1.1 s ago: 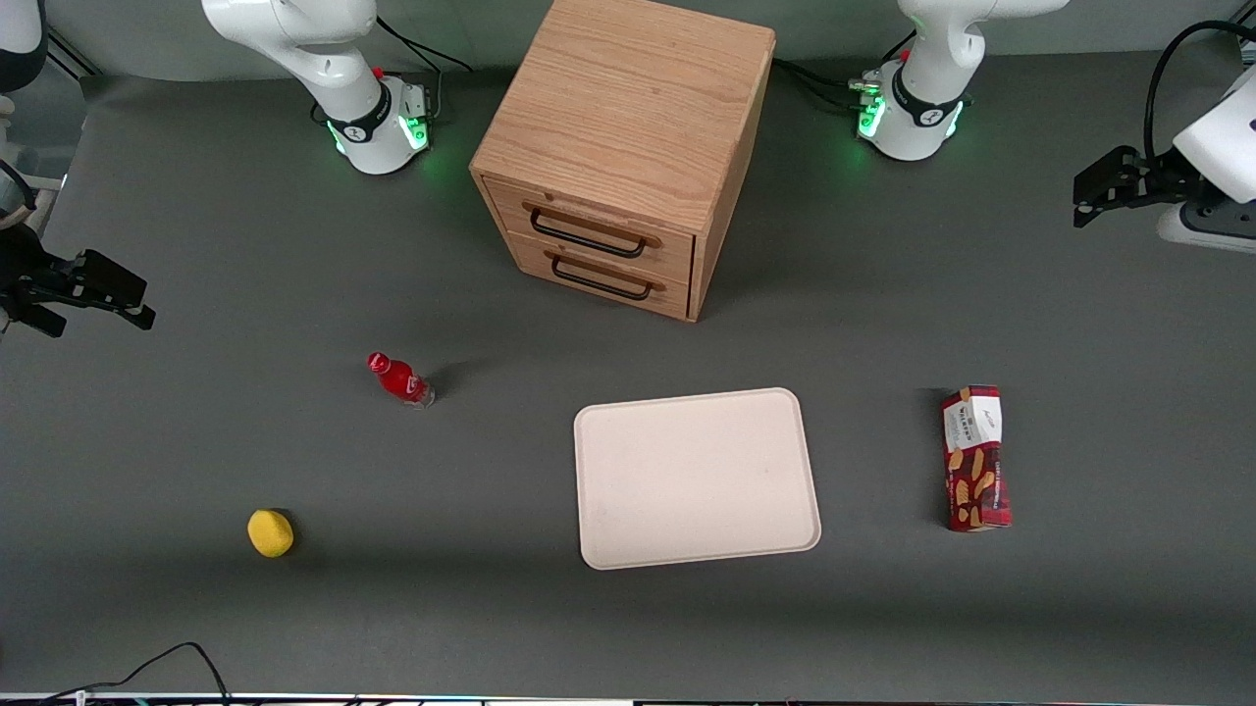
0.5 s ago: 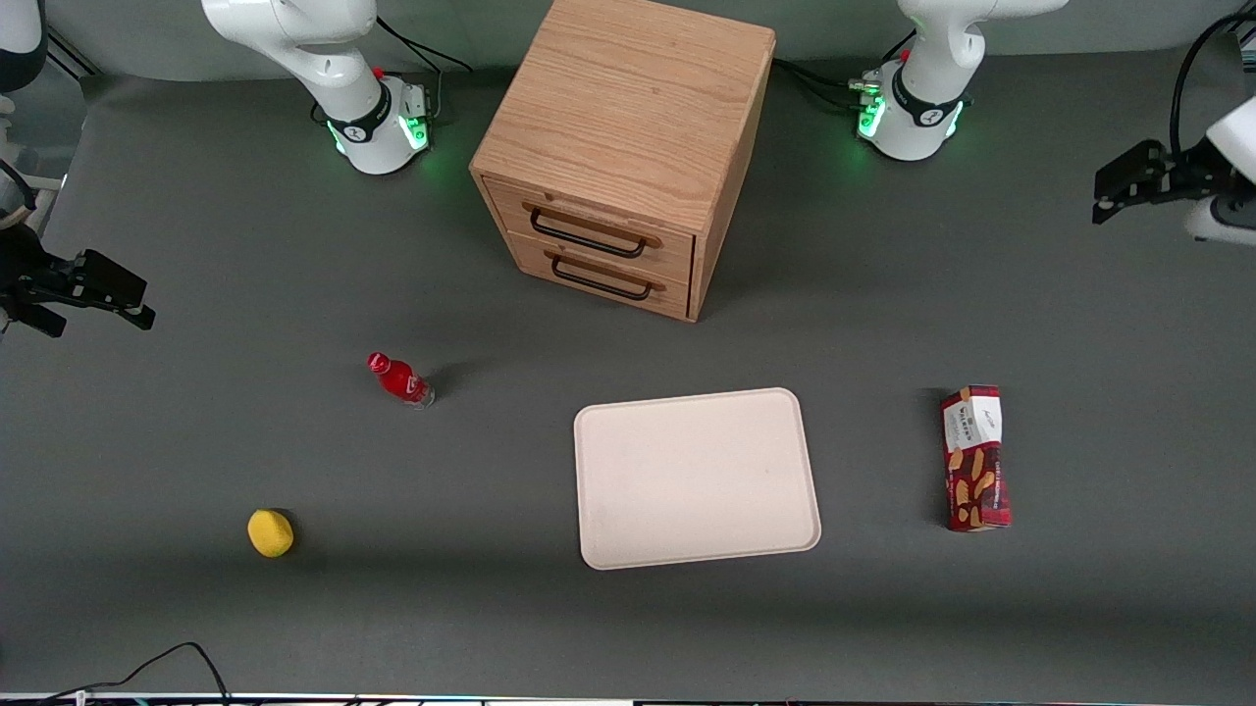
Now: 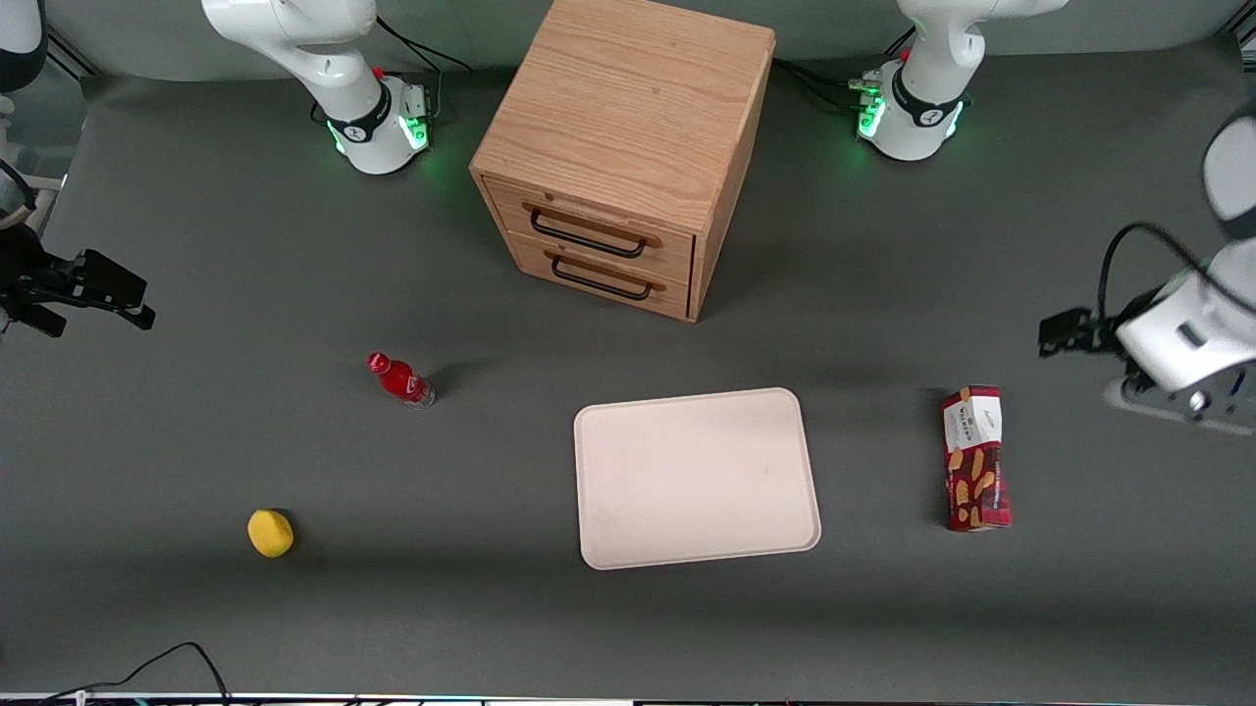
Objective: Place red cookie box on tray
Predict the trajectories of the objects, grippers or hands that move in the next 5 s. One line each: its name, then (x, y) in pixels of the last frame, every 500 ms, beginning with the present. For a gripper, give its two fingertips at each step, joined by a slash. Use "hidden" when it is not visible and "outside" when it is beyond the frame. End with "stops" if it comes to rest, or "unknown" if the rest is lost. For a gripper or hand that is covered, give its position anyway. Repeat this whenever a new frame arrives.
red cookie box: (975, 459) (975, 459) (975, 459) (975, 459) (986, 449) (998, 436) (1011, 423) (897, 405) (780, 425) (763, 449) (763, 451)
gripper: (1045, 351)/(1124, 367) (1032, 382)/(1108, 398) (999, 449)/(1068, 464) (969, 475)/(1030, 489) (959, 471)/(1011, 483) (977, 478)/(987, 480) (1023, 457)/(1030, 458) (883, 412)/(891, 411) (771, 447)/(777, 447) (762, 465)/(767, 465) (754, 469)/(784, 467)

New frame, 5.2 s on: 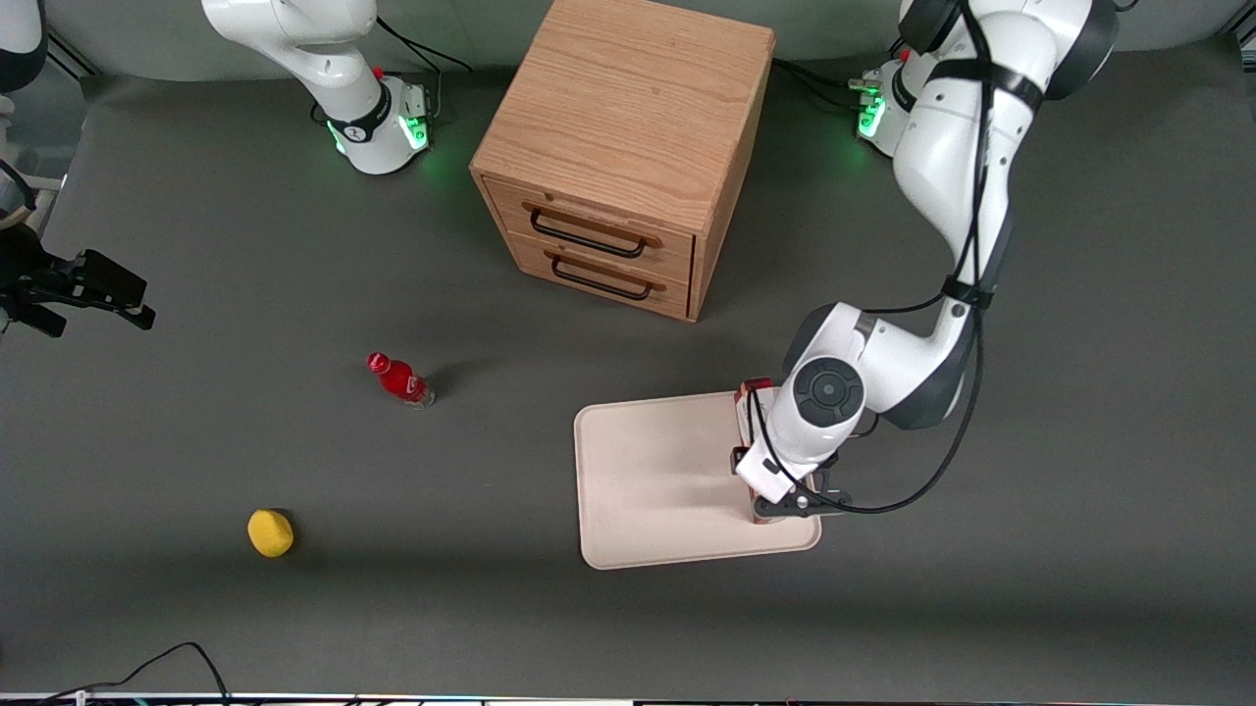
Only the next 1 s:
gripper: (750, 471)/(798, 468) (855, 428)/(928, 424) (1020, 355)/(1106, 362)

